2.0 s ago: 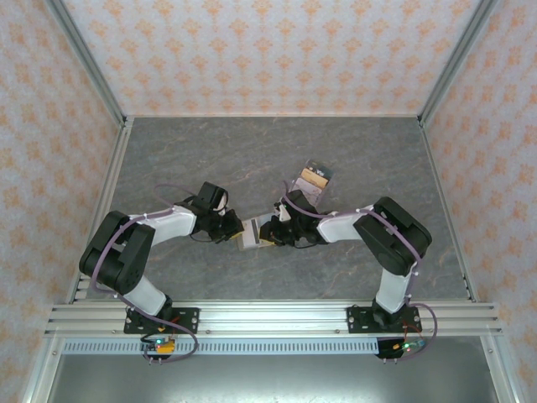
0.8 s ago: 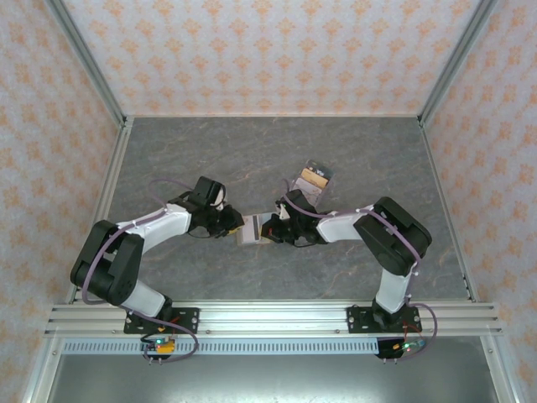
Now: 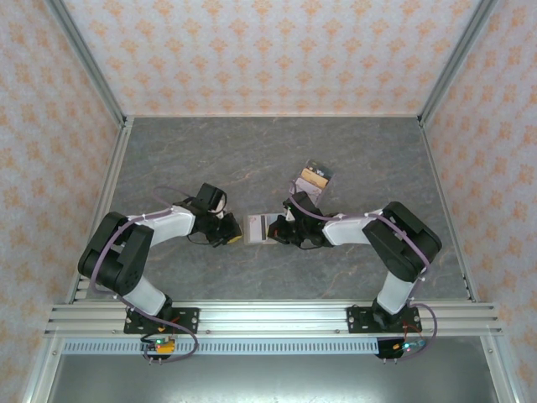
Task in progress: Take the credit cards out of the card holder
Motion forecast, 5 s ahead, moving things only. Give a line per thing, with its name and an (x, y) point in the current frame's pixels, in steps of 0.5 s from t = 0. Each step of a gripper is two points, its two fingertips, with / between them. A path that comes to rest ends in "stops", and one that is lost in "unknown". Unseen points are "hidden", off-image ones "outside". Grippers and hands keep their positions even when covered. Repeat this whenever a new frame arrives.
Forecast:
pale pink card with black stripe: (258, 228) (260, 228) (262, 228) (263, 228) (262, 228) (261, 228) (268, 223) (276, 218) (291, 196) (311, 161) (306, 175)
robot's left gripper: (239, 237)/(240, 236) (247, 230)/(248, 229) (245, 233)/(245, 232) (244, 233)/(245, 233) (249, 226)/(250, 226) (250, 231)/(250, 231) (250, 231)/(250, 231) (250, 231)/(250, 230) (238, 216)/(254, 208) (202, 218)/(229, 206) (198, 223)/(224, 210)
robot's right gripper: (268, 235)/(269, 235) (268, 235)/(268, 235) (271, 235)/(271, 235) (269, 234)/(273, 236) (267, 234)/(271, 236) (265, 233)/(269, 235) (268, 232)/(268, 232) (282, 228)/(282, 228) (300, 194)/(300, 194) (320, 168)/(321, 168) (314, 176)/(314, 176)

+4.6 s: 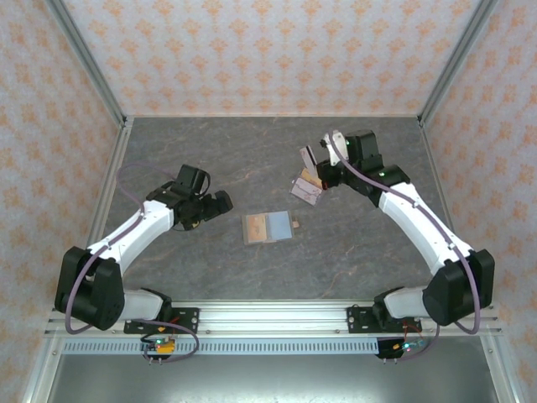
pale pink card with black stripe: (309, 161) (305, 179) (308, 186) (307, 189) (307, 190) hidden (307, 190) stops
robot's left gripper: (200, 219)/(227, 207) (198, 223)/(224, 210) (199, 225)/(225, 212) (199, 225)/(225, 212) (198, 224)/(224, 211) (197, 225)/(223, 212) (200, 226)/(226, 212) (204, 226)/(229, 213) (230, 227)/(243, 220) (248, 233)/(255, 229) (250, 234)/(257, 231)
robot's right gripper: (319, 168)/(319, 168) (315, 180)/(315, 180) (319, 185)/(319, 185) (316, 184)/(323, 178) (322, 166)/(335, 163) (285, 207)/(305, 205) (264, 219)/(277, 220) (264, 227)/(274, 226) (268, 226)/(274, 226) stops

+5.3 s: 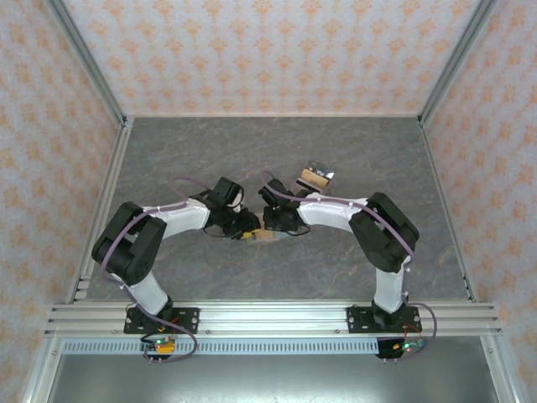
card holder wallet: (269, 226) (264, 226) (258, 226) stops
robot's left gripper: (254, 233)/(259, 230) (257, 231)/(260, 230) (250, 228)/(251, 228) (258, 228)/(269, 224) (249, 221)/(261, 215) (239, 226)/(248, 220) (248, 225)/(254, 220) (250, 228)/(254, 225) (254, 227)/(258, 225) stops
robot's right gripper: (271, 224)/(275, 225) (271, 224)/(275, 225) (279, 215)/(287, 217) (287, 209)/(295, 211) (291, 208)/(299, 210) (270, 222)/(275, 222) (272, 226)/(277, 226) stops

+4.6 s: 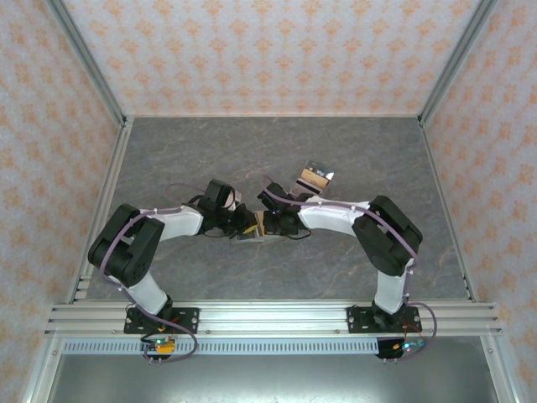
gold card with black stripe: (263, 223) (262, 223) (260, 223) (260, 206) (259, 188) (262, 175) (264, 175) (303, 164) (321, 165) (315, 170) (315, 175)
robot's left gripper: (256, 226)/(258, 225) (255, 226)/(256, 225) (252, 226)/(253, 225) (237, 219)/(238, 218) (241, 192)/(242, 192) (256, 178)/(256, 177) (255, 181)/(257, 178) (214, 202)/(236, 188) (203, 209)/(228, 195) (202, 212)/(228, 198) (201, 213)/(227, 199)
robot's right gripper: (272, 228)/(274, 228) (271, 227)/(274, 227) (272, 227)/(274, 227) (273, 224)/(280, 225) (269, 182)/(286, 188) (261, 171)/(268, 177) (267, 169)/(267, 169) (305, 159)/(305, 159) (324, 161)/(324, 161) (314, 165)/(314, 165) (313, 170)/(313, 170)

